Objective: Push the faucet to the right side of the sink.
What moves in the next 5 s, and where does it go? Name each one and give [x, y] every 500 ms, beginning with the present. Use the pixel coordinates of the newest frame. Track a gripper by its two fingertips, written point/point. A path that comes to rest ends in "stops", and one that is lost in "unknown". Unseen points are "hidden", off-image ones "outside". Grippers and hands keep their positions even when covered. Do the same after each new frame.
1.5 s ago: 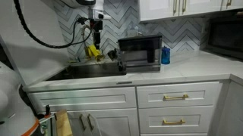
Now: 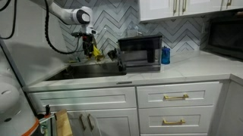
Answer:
gold gooseneck faucet: [90, 43] [90, 43] [90, 43] [90, 43] [90, 43] [91, 43] [92, 43] [94, 43] [96, 43] stops
gripper: [90, 57]/[86, 55] [91, 55]/[85, 54] [89, 54]/[81, 54] [89, 50]/[80, 50] [90, 48]/[81, 48] [92, 48]/[83, 48] [95, 48]/[87, 48] [101, 46]/[92, 46] [104, 45]/[96, 46] [104, 47]/[96, 47] [92, 45]/[84, 45]

